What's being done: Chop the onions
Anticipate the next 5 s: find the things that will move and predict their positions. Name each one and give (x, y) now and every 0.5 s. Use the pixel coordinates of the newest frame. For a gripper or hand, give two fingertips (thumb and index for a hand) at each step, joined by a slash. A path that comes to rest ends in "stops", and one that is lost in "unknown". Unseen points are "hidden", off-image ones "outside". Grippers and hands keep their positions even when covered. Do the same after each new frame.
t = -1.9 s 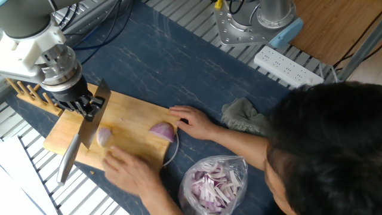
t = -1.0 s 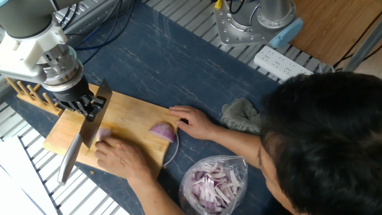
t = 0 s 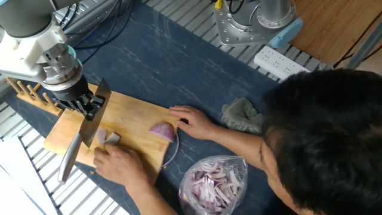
hand on the left: (118, 148)/(104, 144) (120, 146)/(108, 144) (116, 140)/(100, 136) (115, 138)/(101, 132) (115, 138)/(101, 132) (114, 139)/(100, 134) (116, 139)/(105, 134) (119, 137)/(109, 133) (121, 139)/(112, 134) (126, 146)/(113, 142) (143, 161)/(124, 164)

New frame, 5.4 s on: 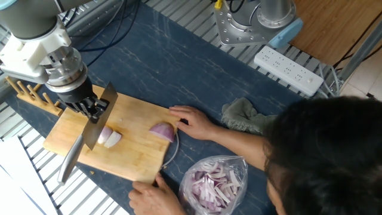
gripper: (95, 120)/(95, 120) (96, 121)/(96, 121) (96, 121)/(96, 121) (96, 122)/(96, 122) (97, 126)/(96, 126) (95, 124)/(94, 124) (94, 118)/(94, 118) (95, 120)/(95, 120) (96, 122)/(95, 122) (96, 124)/(95, 124) (94, 128)/(94, 128)

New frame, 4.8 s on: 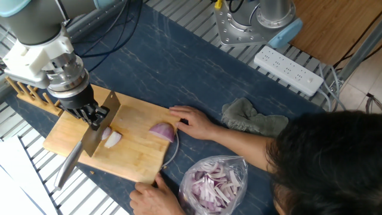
steel cleaver: (90, 137) (90, 136) (88, 129) (88, 131) (89, 129) (90, 128) (90, 127) (90, 127) (91, 129) stops
gripper: (95, 126)/(95, 126) (93, 127)/(93, 127) (95, 118)/(94, 118) (94, 120)/(94, 120) (95, 121)/(95, 121) (96, 120)/(96, 119) (96, 119)/(96, 118) (97, 119)/(97, 119) (97, 121)/(97, 121) stops

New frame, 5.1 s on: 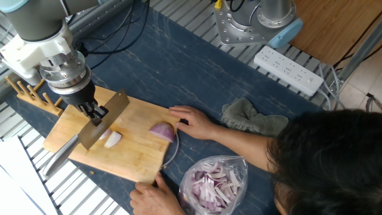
steel cleaver: (91, 131) (90, 130) (90, 130) (90, 132) (89, 133) (89, 132) (89, 128) (90, 133) (93, 137) (95, 141) (97, 143)
gripper: (97, 123)/(97, 123) (96, 122)/(96, 122) (96, 122)/(96, 122) (96, 124)/(96, 124) (95, 127)/(95, 127) (94, 123)/(94, 122) (97, 118)/(96, 117) (97, 124)/(96, 124) (100, 128)/(100, 128) (102, 133)/(102, 133) (104, 136)/(104, 136)

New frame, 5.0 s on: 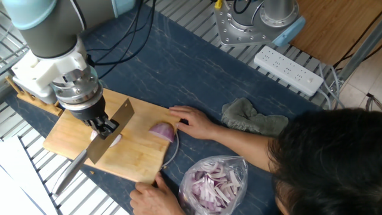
steel cleaver: (97, 143) (97, 145) (95, 144) (93, 139) (91, 136) (91, 137) (92, 140) (93, 142) (90, 140) (88, 136) (89, 135)
pale onion piece: (113, 139) (113, 139) (112, 138) (111, 136) (110, 135) (110, 135) (110, 135) (110, 136) (110, 134) stops
gripper: (104, 136)/(104, 136) (104, 137)/(104, 137) (103, 139)/(103, 139) (99, 129)/(98, 129) (96, 127)/(96, 127) (97, 129)/(97, 129) (98, 131)/(98, 131) (98, 136)/(98, 136) (96, 131)/(96, 130) (94, 126)/(93, 126) (95, 126)/(95, 126)

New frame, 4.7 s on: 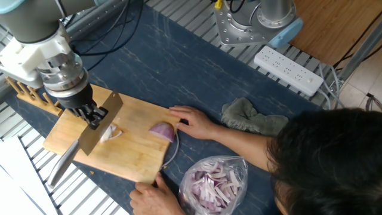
steel cleaver: (88, 136) (89, 135) (90, 134) (91, 134) (94, 134) (95, 135) (97, 138) (98, 140) (98, 141) (98, 142) (93, 132)
gripper: (94, 126)/(94, 126) (95, 125)/(94, 125) (98, 123)/(98, 123) (100, 123)/(100, 123) (100, 125)/(100, 125) (101, 127)/(100, 127) (101, 128)/(101, 128) (101, 129)/(100, 128) (101, 130)/(100, 130) (102, 132)/(101, 132) (97, 121)/(97, 120)

